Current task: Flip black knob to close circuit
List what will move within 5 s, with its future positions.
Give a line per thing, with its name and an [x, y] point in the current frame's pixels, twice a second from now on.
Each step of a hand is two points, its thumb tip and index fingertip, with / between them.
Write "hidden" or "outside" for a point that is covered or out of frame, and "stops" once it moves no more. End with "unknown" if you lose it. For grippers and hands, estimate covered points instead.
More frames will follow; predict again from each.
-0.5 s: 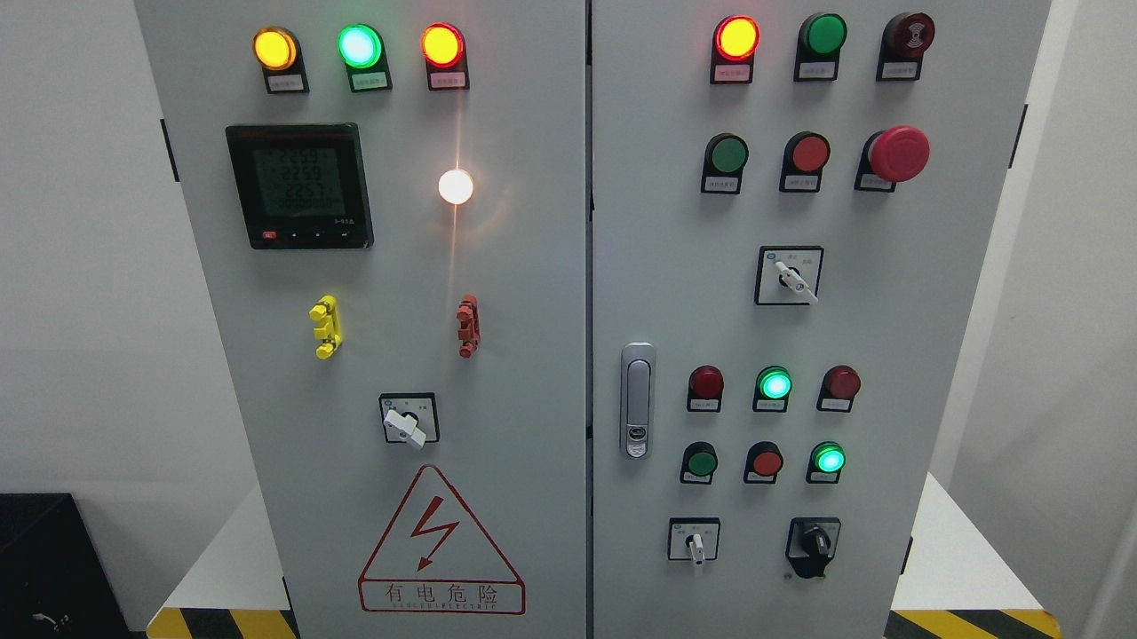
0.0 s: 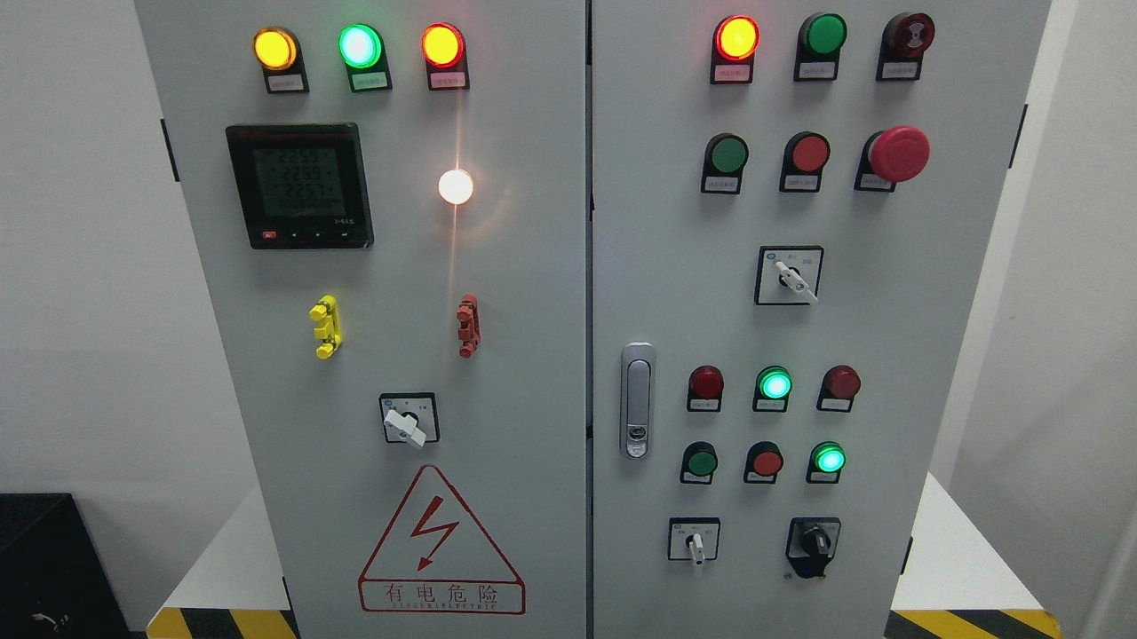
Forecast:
robot hand: outside outside outside outside outside outside outside outside [794, 632]/[863, 628] [794, 615]/[863, 614] [792, 587]/[862, 592]

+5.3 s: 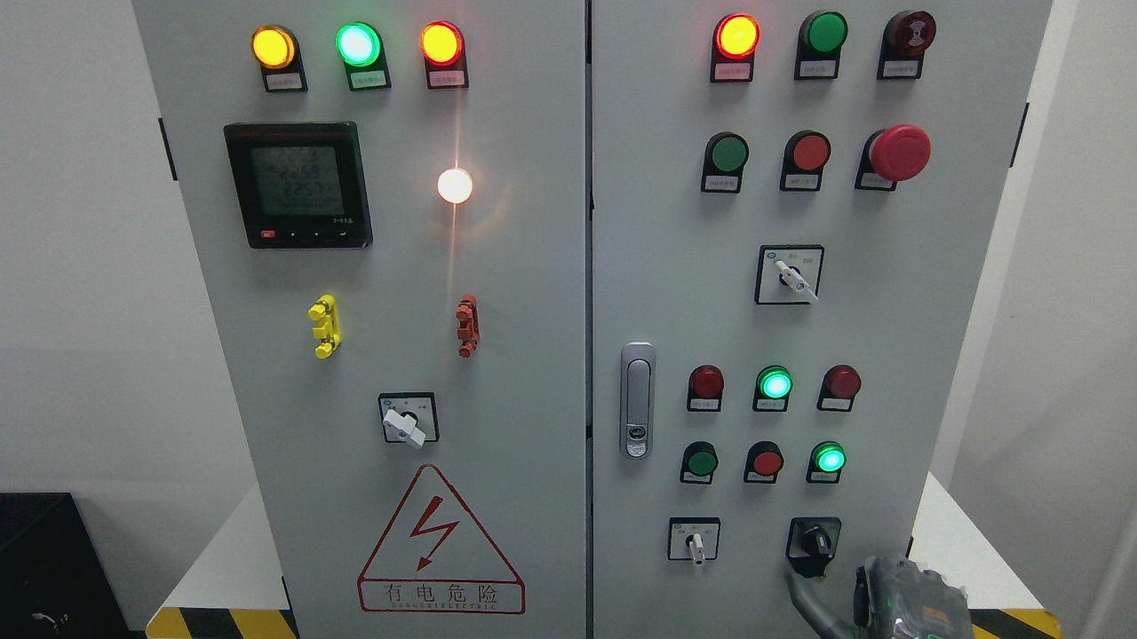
robot hand: [791, 572]/[862, 580] [796, 570]/[867, 575] [803, 568]/[872, 571] [809, 569]/[879, 570] [816, 570]/[885, 569] [820, 569]/[890, 567] [823, 567]/[892, 564] [816, 564]/[888, 563] [804, 564]/[876, 567] [805, 580]/[866, 597] [808, 598]/[858, 630]

